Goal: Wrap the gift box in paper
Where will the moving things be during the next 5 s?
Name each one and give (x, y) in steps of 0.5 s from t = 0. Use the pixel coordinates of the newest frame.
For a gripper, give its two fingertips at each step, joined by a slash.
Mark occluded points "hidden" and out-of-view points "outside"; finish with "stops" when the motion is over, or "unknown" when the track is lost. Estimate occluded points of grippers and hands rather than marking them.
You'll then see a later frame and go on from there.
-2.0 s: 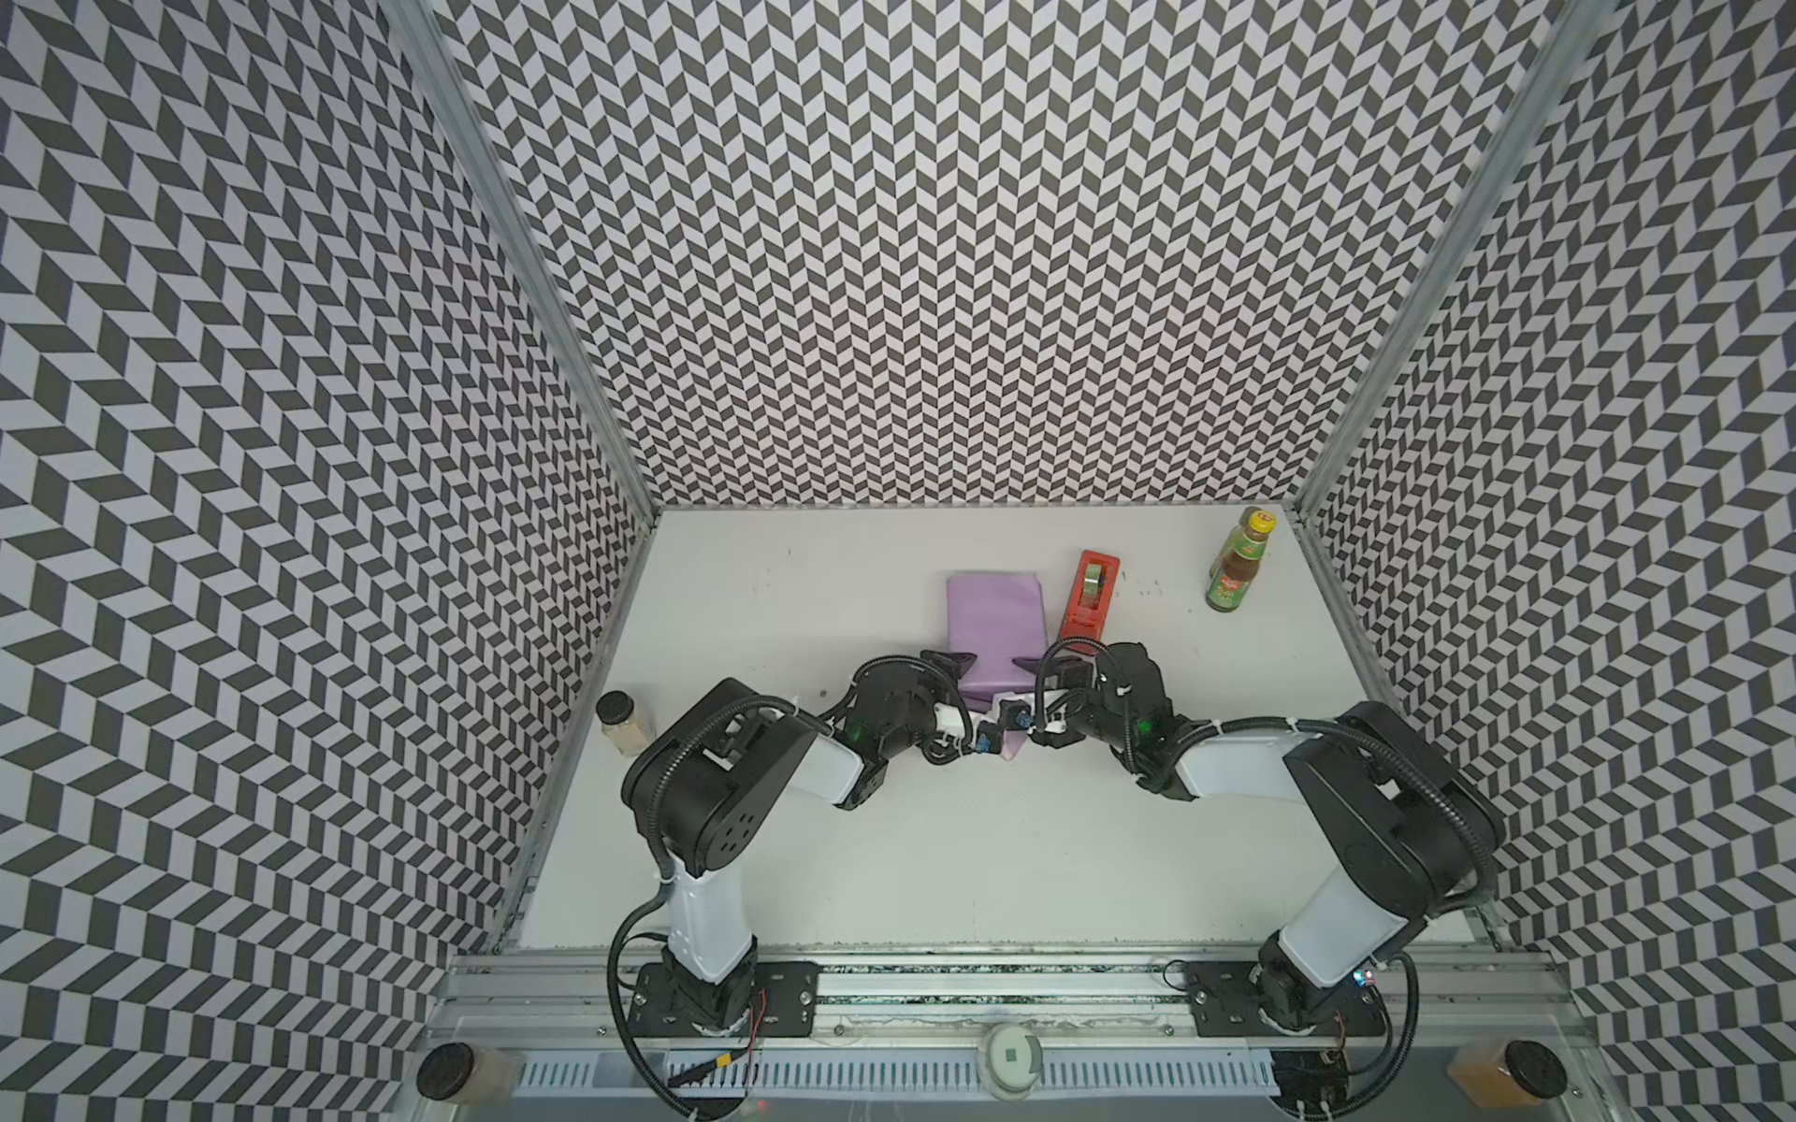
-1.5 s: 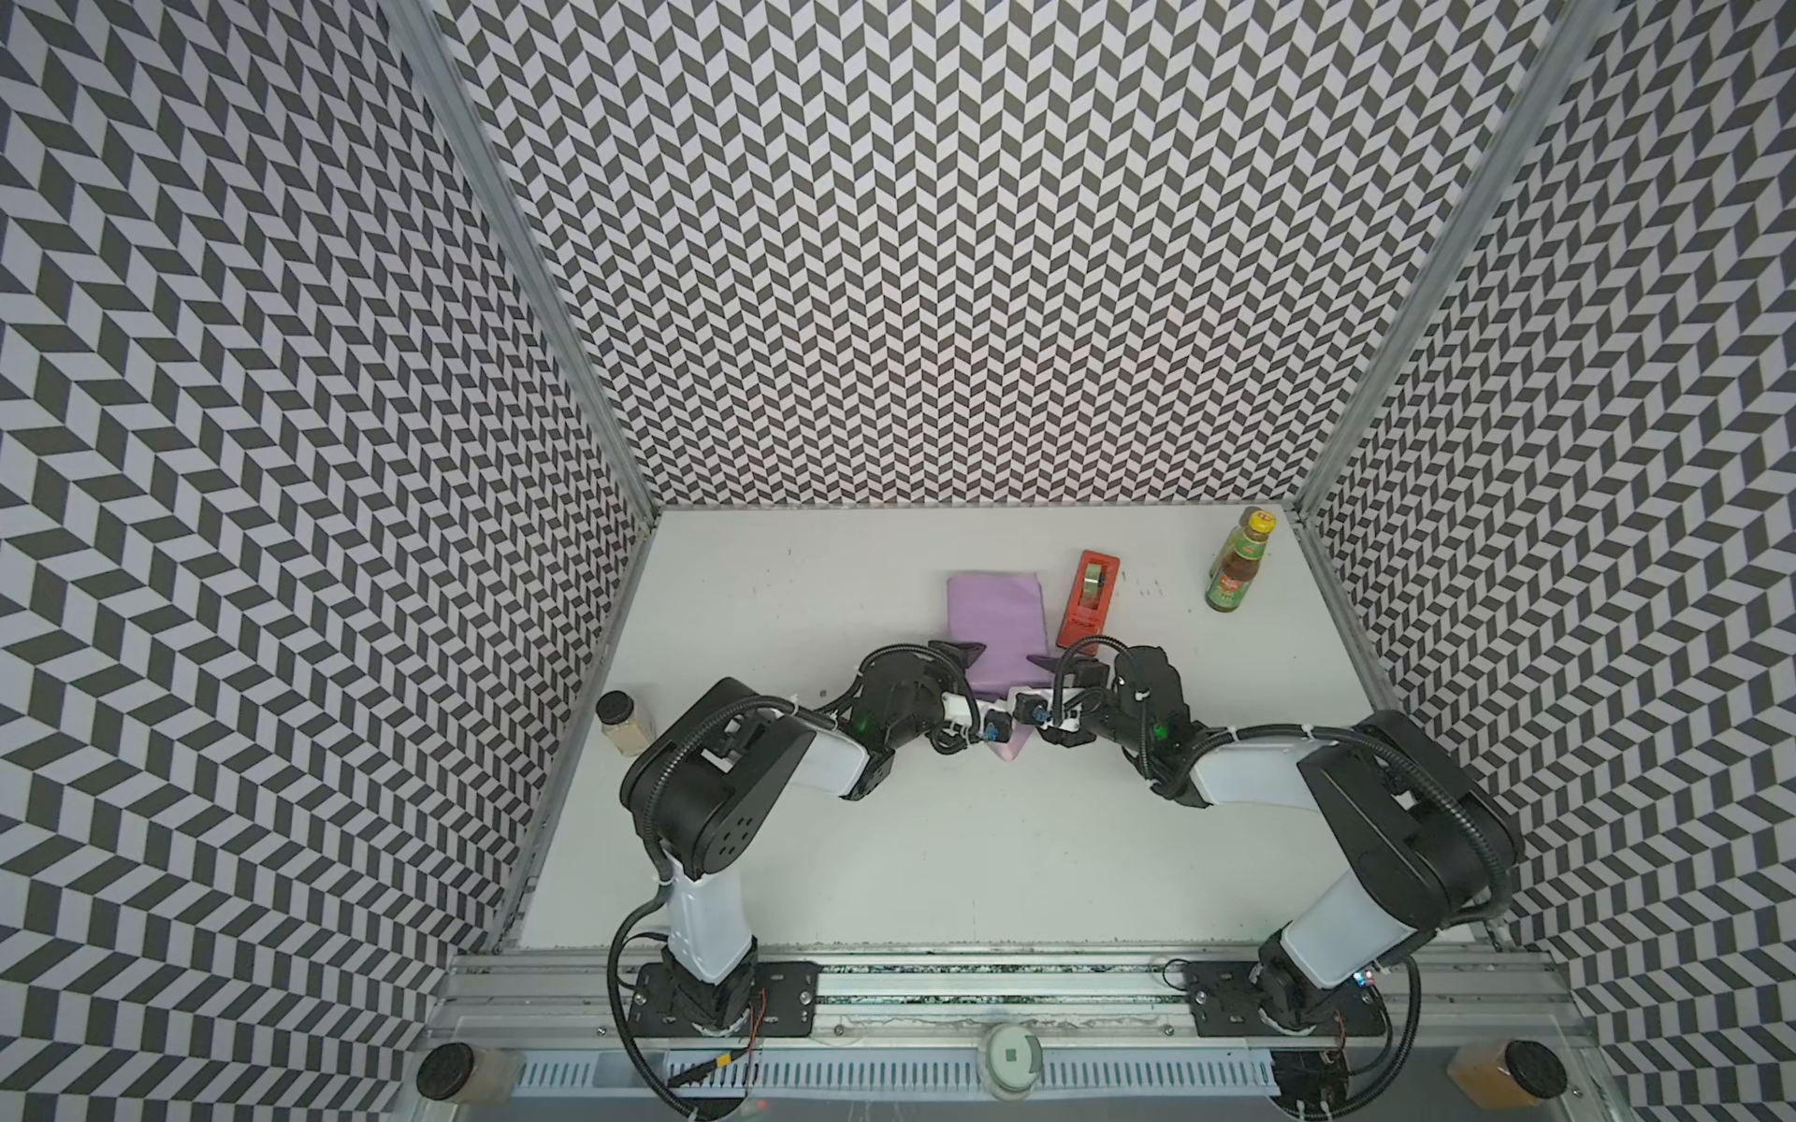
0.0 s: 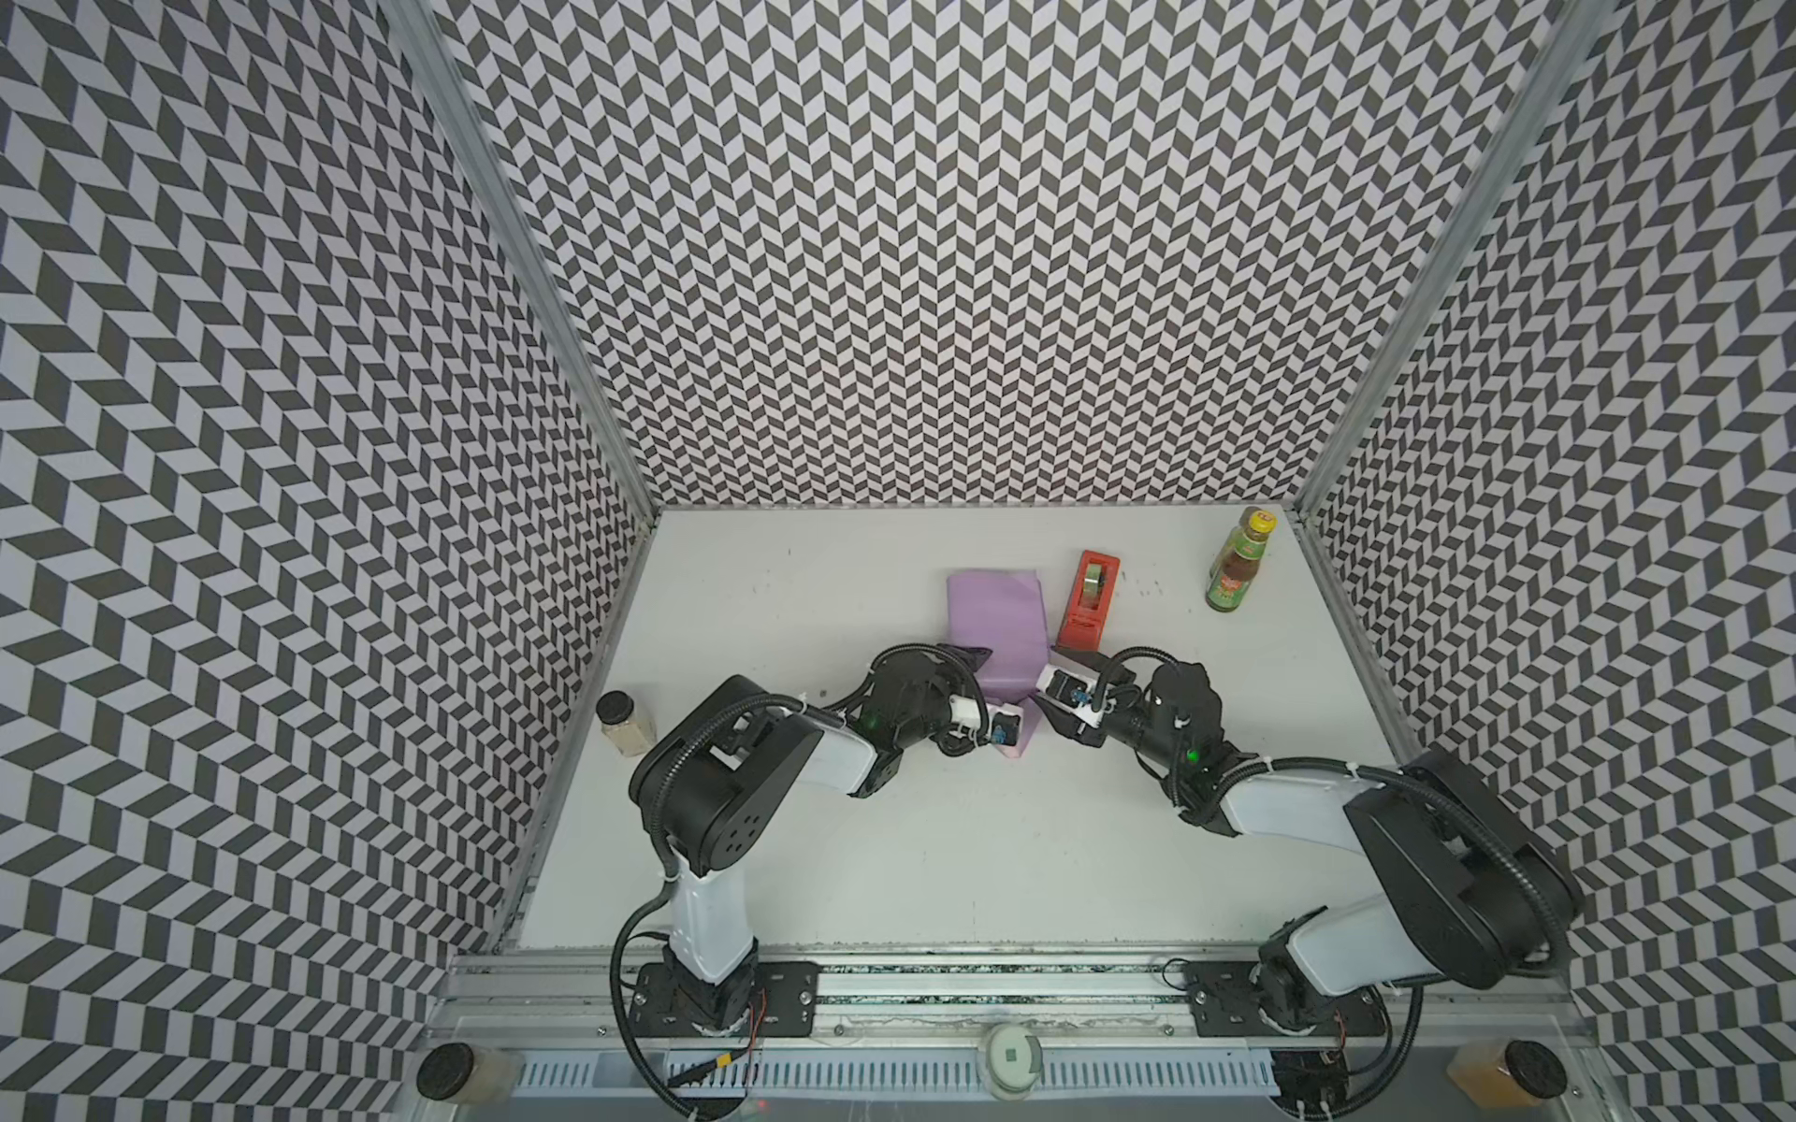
robot's right gripper: (1029, 694)/(1050, 651) (1061, 675)/(1099, 651) (1026, 764)/(1055, 762) (1014, 760)/(1038, 763) (1003, 746)/(1026, 753) (1000, 733)/(1018, 742) (1012, 741)/(1035, 744) (1008, 745)/(1028, 746) stops

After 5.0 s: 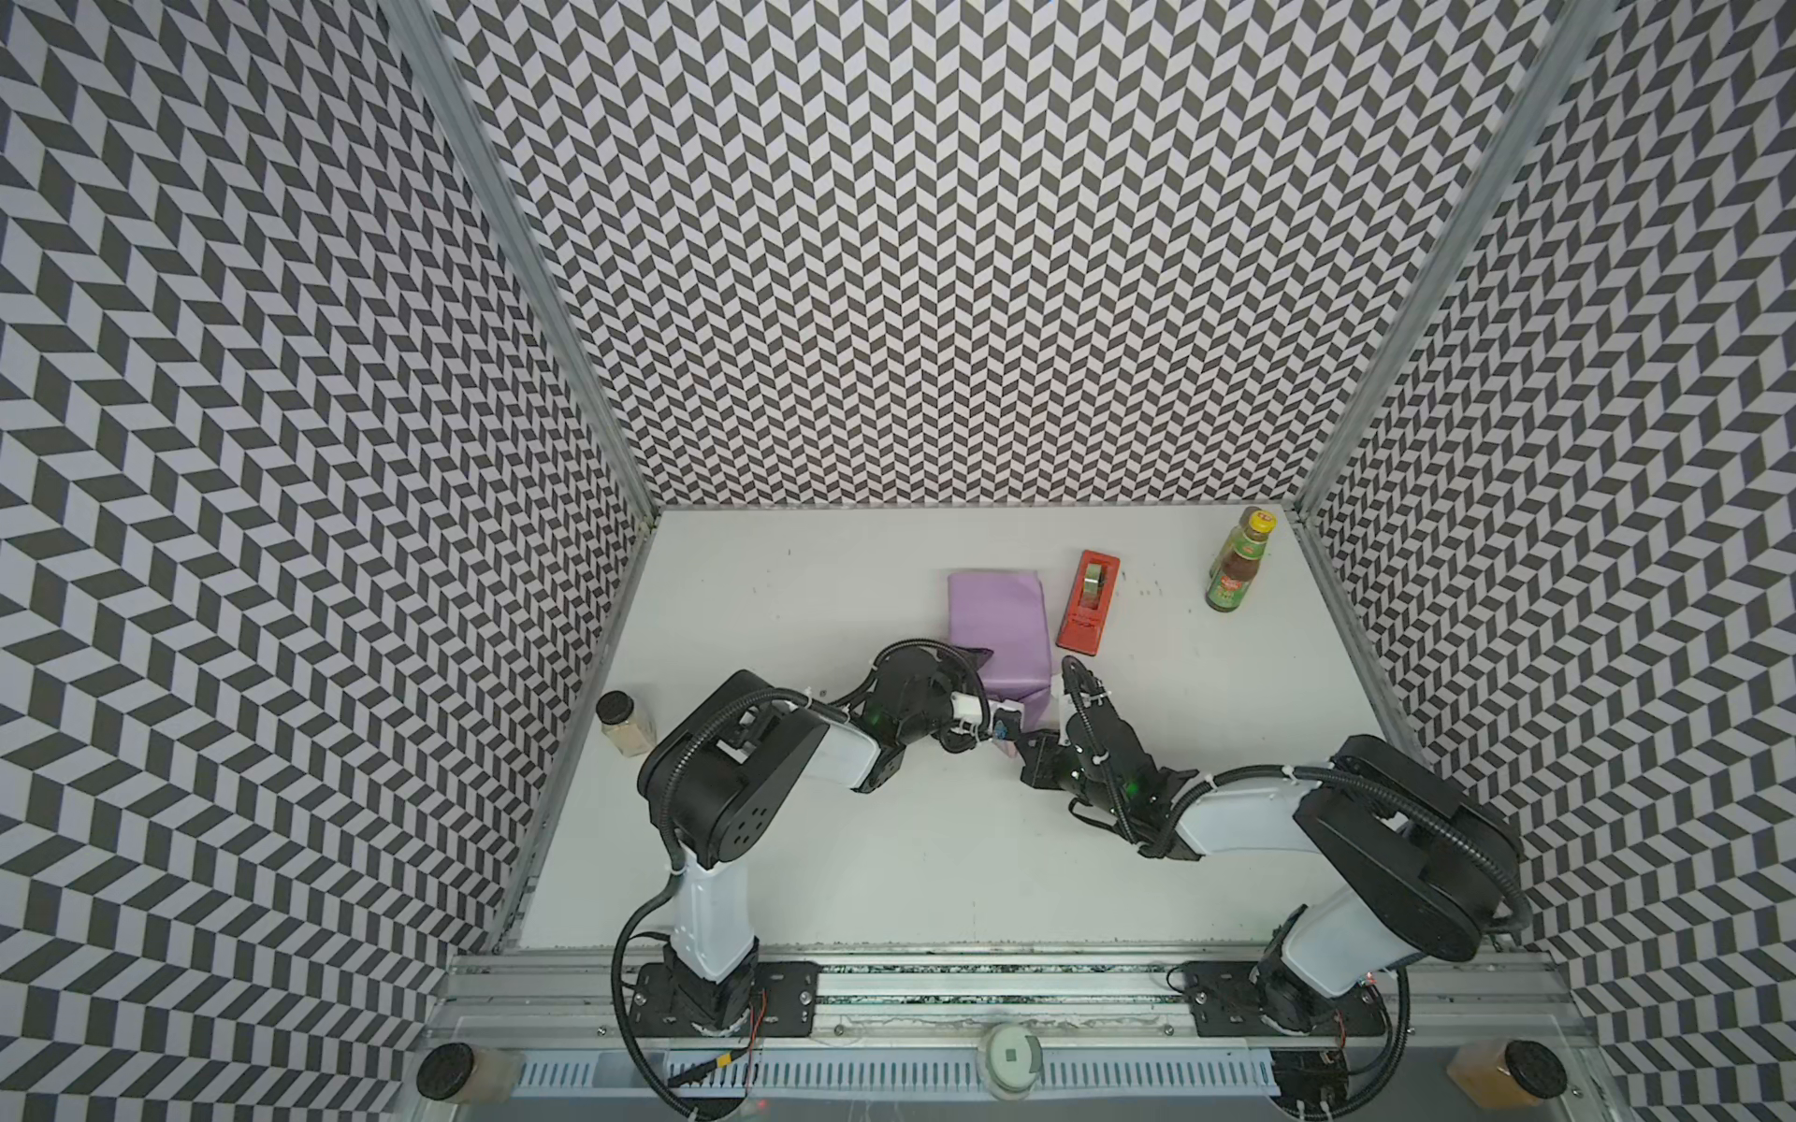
robot's left gripper: (990, 652)/(989, 709) (991, 652)/(990, 709) (986, 650)/(982, 711) (982, 705)/(973, 736) (996, 729)/(986, 750) (1000, 730)/(993, 743) (998, 737)/(996, 739) (996, 728)/(995, 729) (987, 716)/(987, 717) stops
robot's right gripper: (1017, 739)/(1020, 739) (1028, 760)/(1048, 763) (1028, 752)/(1054, 754) (1060, 720)/(1088, 725) (1071, 716)/(1097, 722) (1074, 723)/(1100, 728) (1074, 724)/(1100, 729) (1065, 730)/(1091, 734) (1036, 734)/(1064, 730) (1014, 710)/(1059, 670) (1024, 732)/(1053, 669)

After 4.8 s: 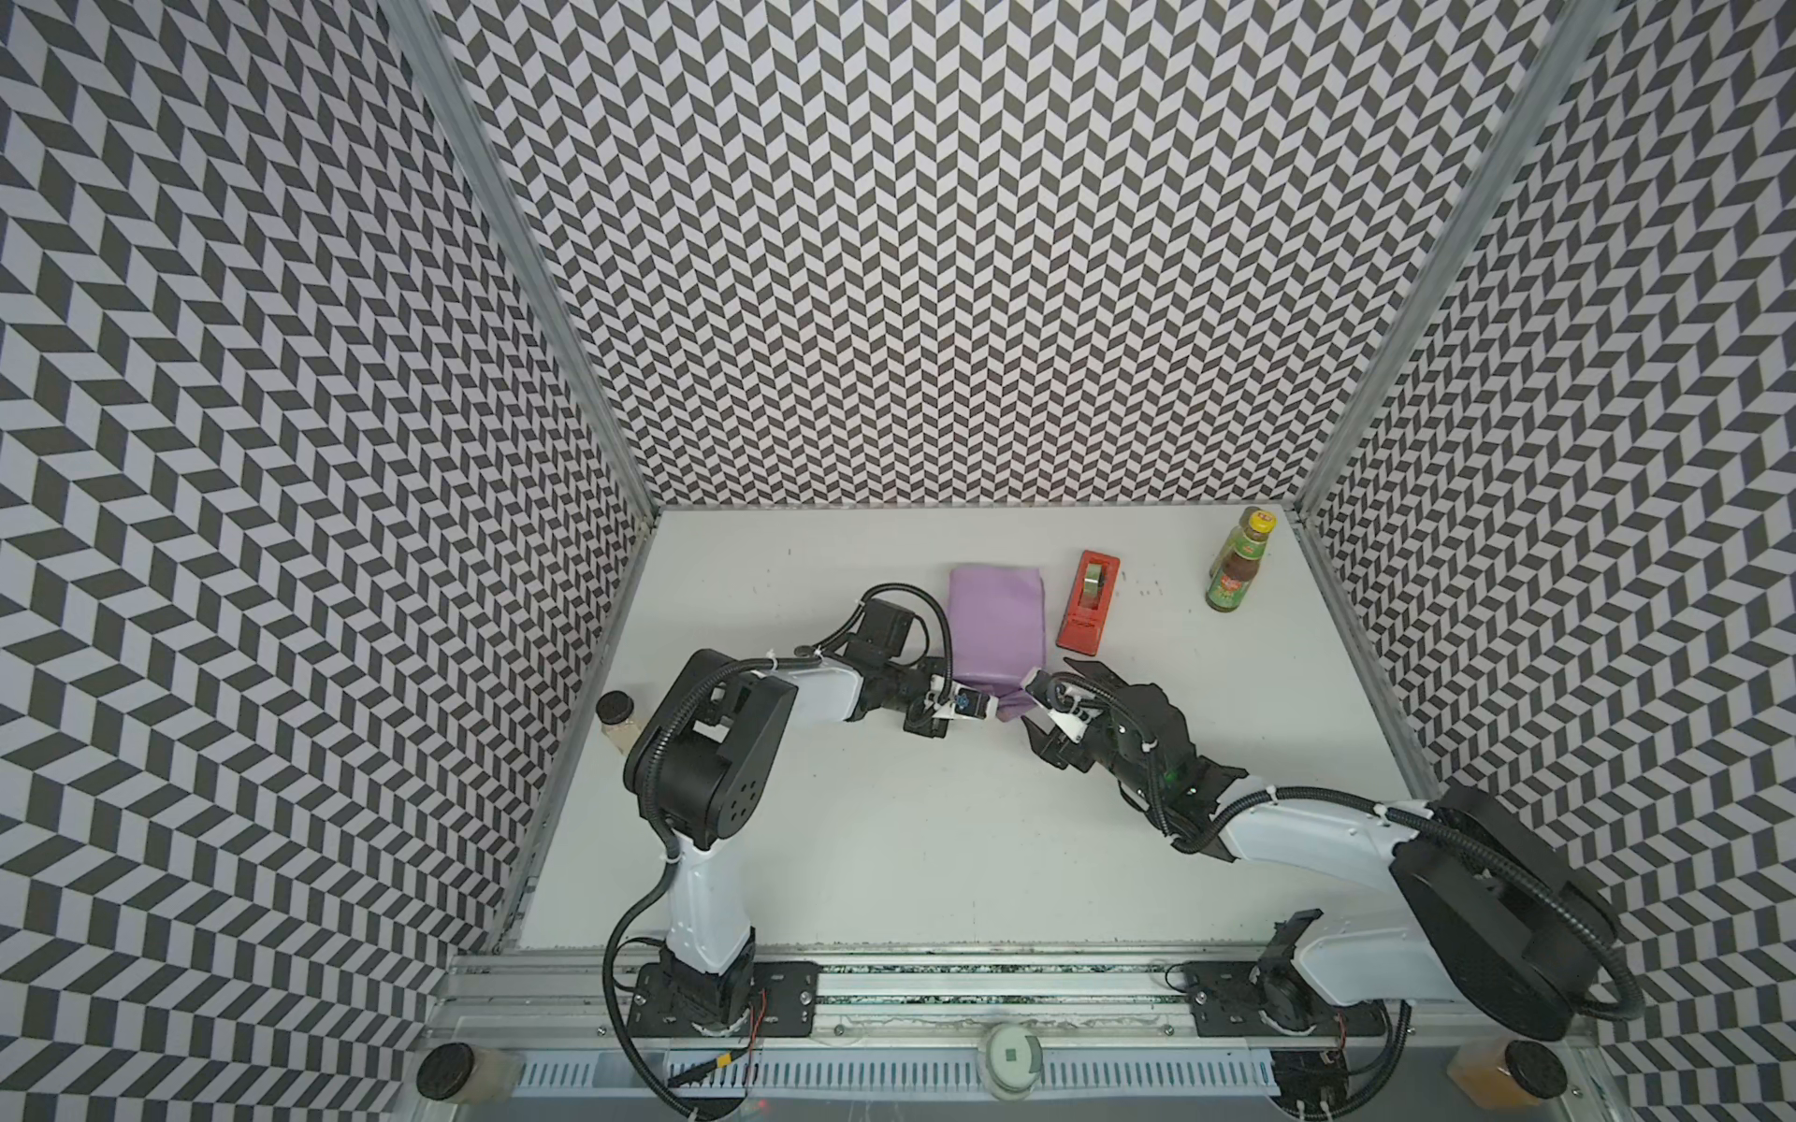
robot's left gripper: (985, 708)/(985, 710) (984, 709)/(983, 710) (983, 706)/(983, 707) (983, 707)/(982, 709) (983, 705)/(983, 707) (985, 674)/(979, 711) (974, 646)/(968, 704) (977, 636)/(974, 690) (978, 642)/(977, 677) stops
robot's right gripper: (1024, 717)/(1064, 663) (1020, 743)/(1035, 677) (1007, 728)/(1017, 667) (1005, 713)/(1013, 663) (1006, 701)/(1012, 664) (1007, 693)/(1013, 662) (1007, 691)/(1013, 662) (1012, 687)/(1018, 659) (1013, 688)/(1021, 656) (1014, 692)/(1031, 641) (1007, 677)/(1021, 629)

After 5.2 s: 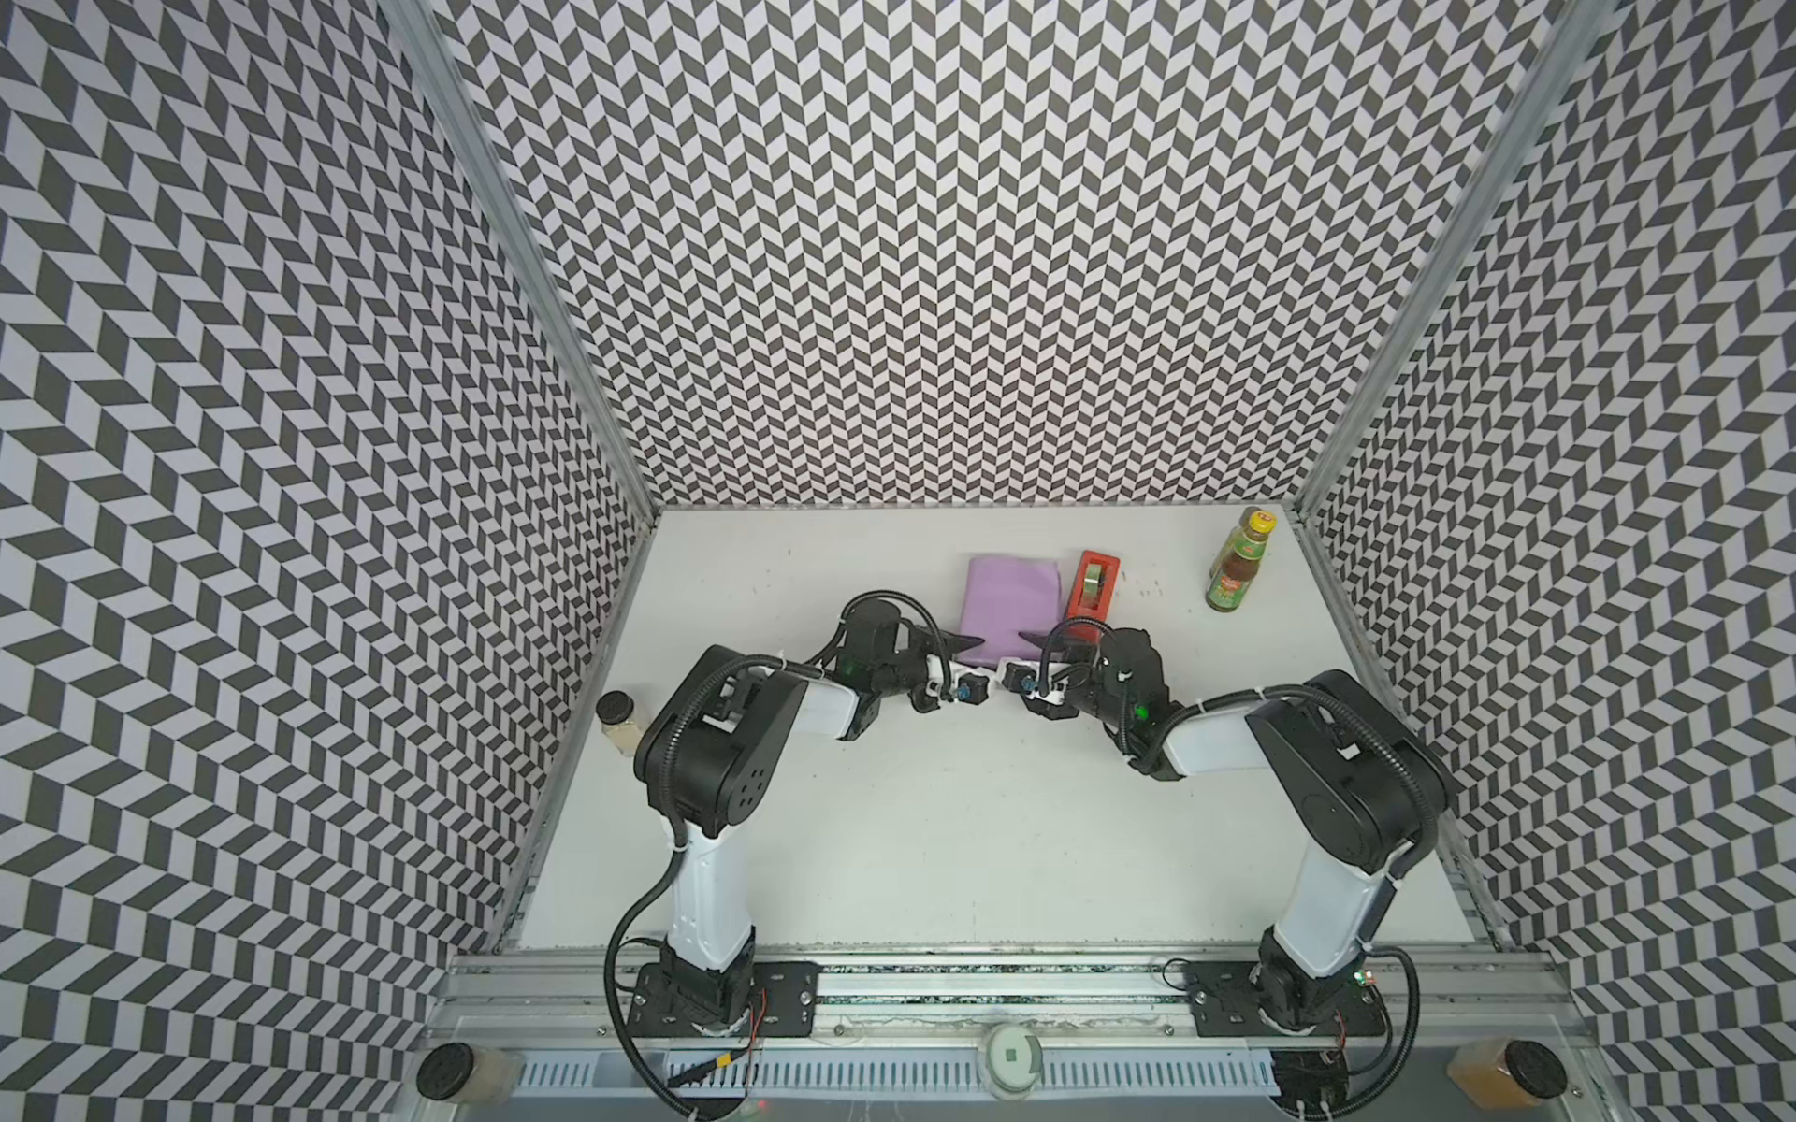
robot's right gripper: (1011, 675)/(1022, 635) (1014, 671)/(1021, 640) (1016, 670)/(1022, 640) (1016, 676)/(1024, 637) (1038, 667)/(1065, 616) (1107, 603)/(1161, 592) (1089, 595)/(1116, 602) (1082, 603)/(1101, 614) (1079, 599)/(1089, 608) stops

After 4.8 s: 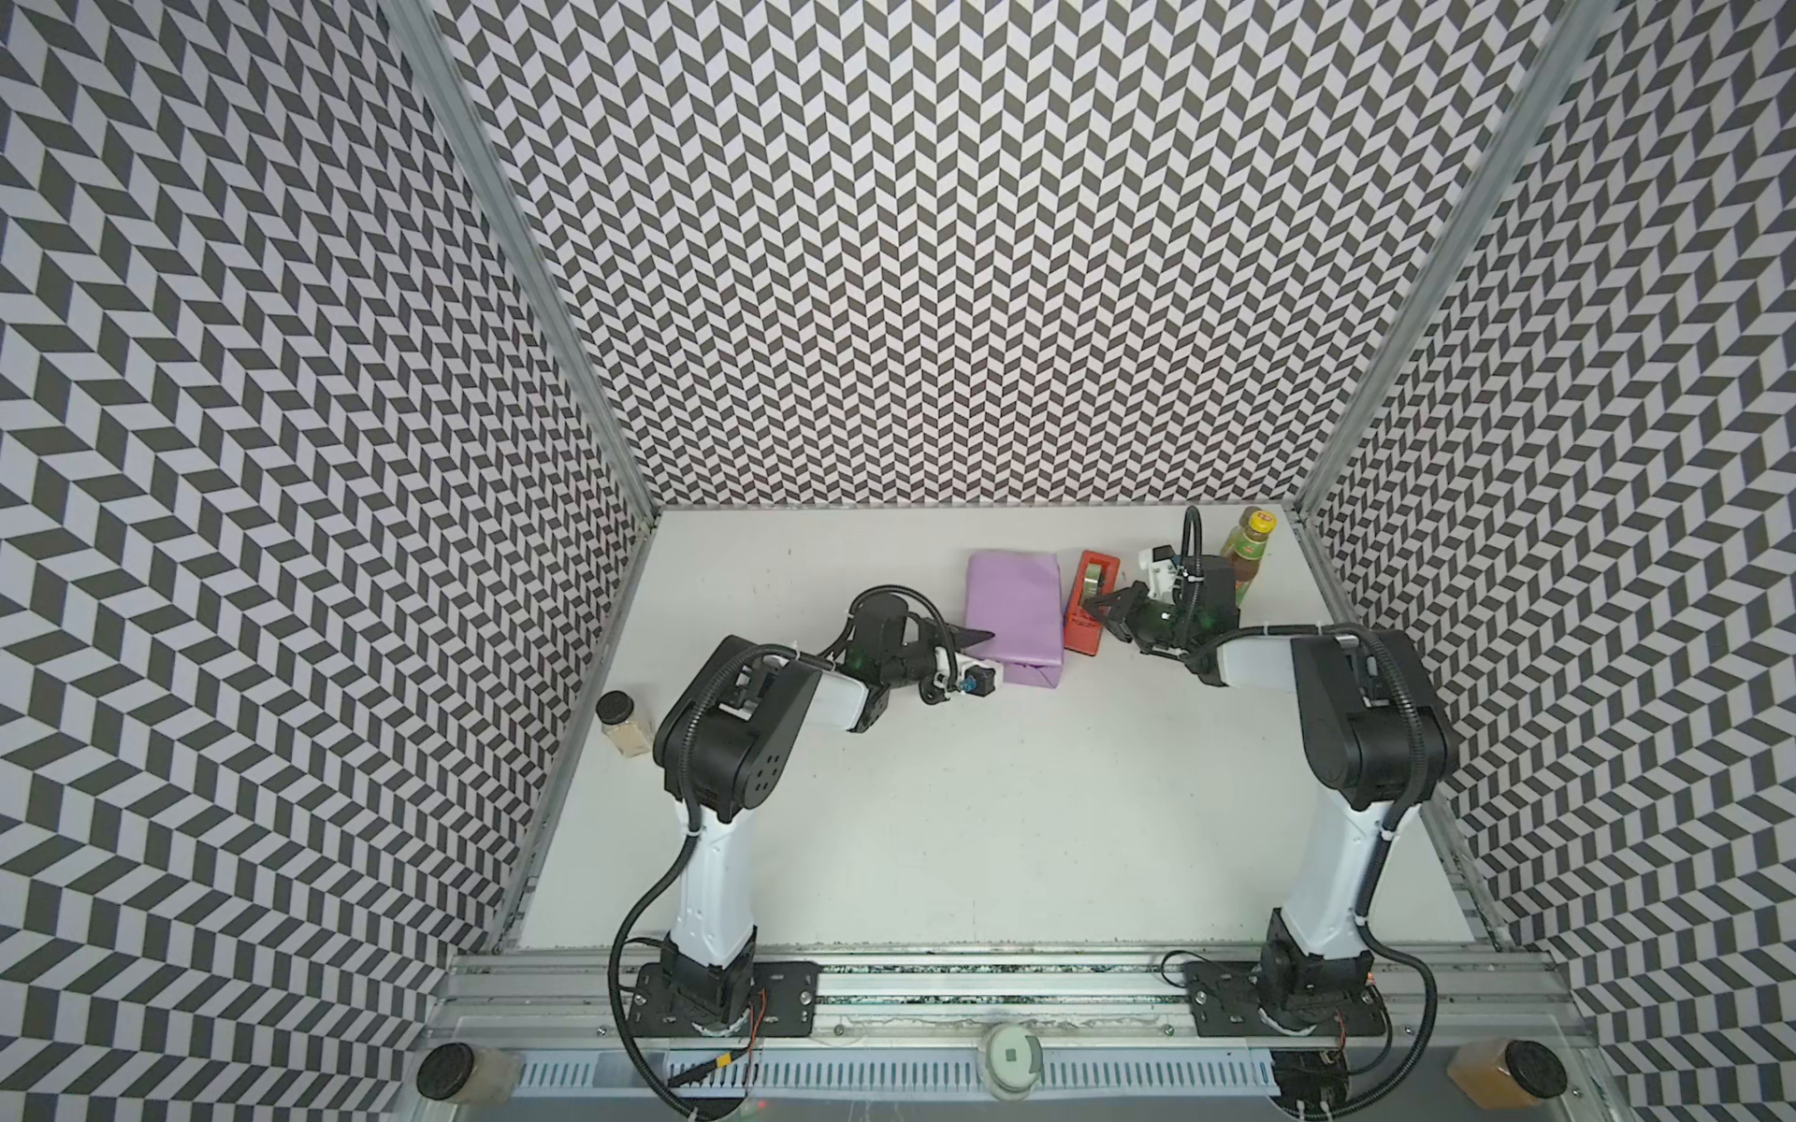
robot's right gripper: (1086, 601)/(1087, 603) (1088, 599)/(1089, 600) (1092, 587)/(1092, 589) (1089, 614)/(1090, 616) (1076, 633)/(1077, 635) (1078, 640)/(1079, 642) (1078, 648)/(1079, 650) (1076, 644)/(1077, 645) (1083, 657)/(1085, 658) (1091, 647)/(1093, 647) (1036, 683)/(1037, 682)

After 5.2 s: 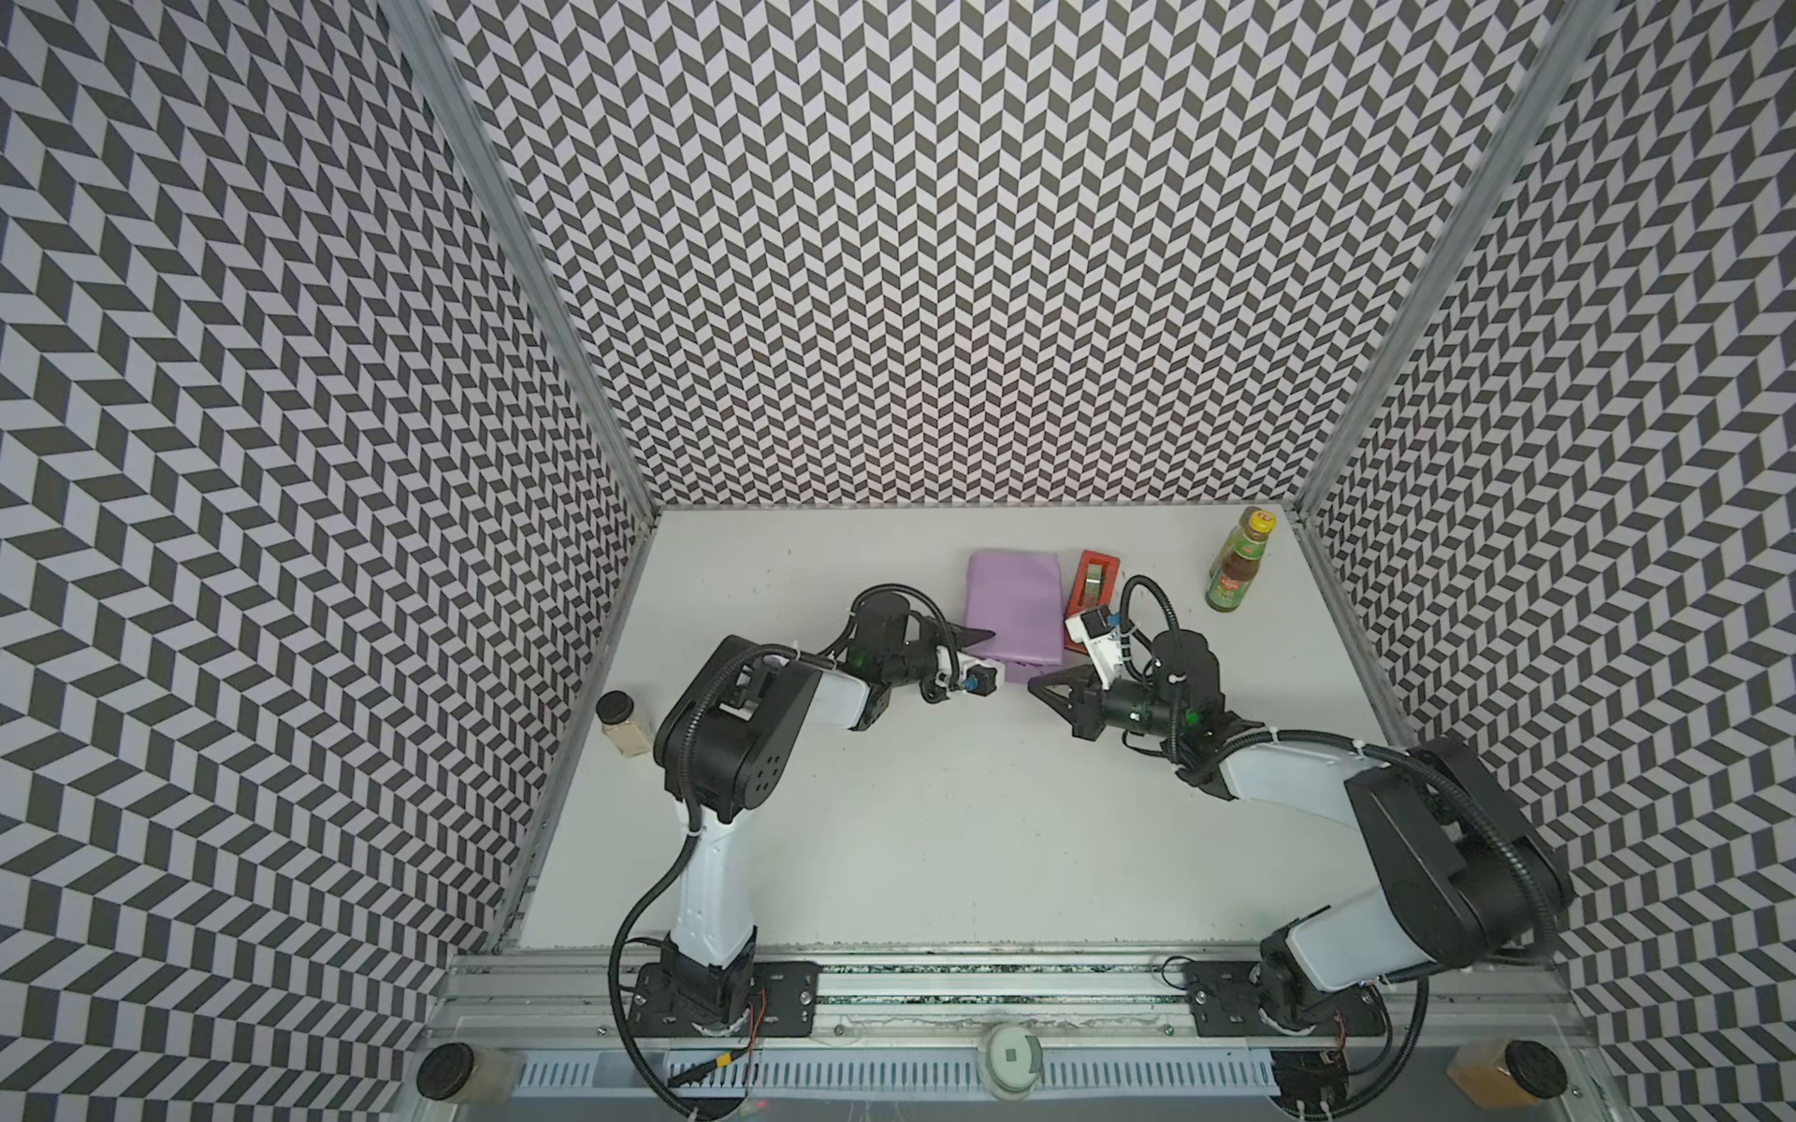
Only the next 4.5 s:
robot's right gripper: (1028, 686)/(1029, 684) (1013, 667)/(1015, 665) (1015, 665)/(1017, 663) (1012, 666)/(1014, 664) (1010, 663)/(1012, 660) (1010, 659)/(1012, 657) (1009, 659)/(1012, 655) (1009, 660)/(1015, 653) stops

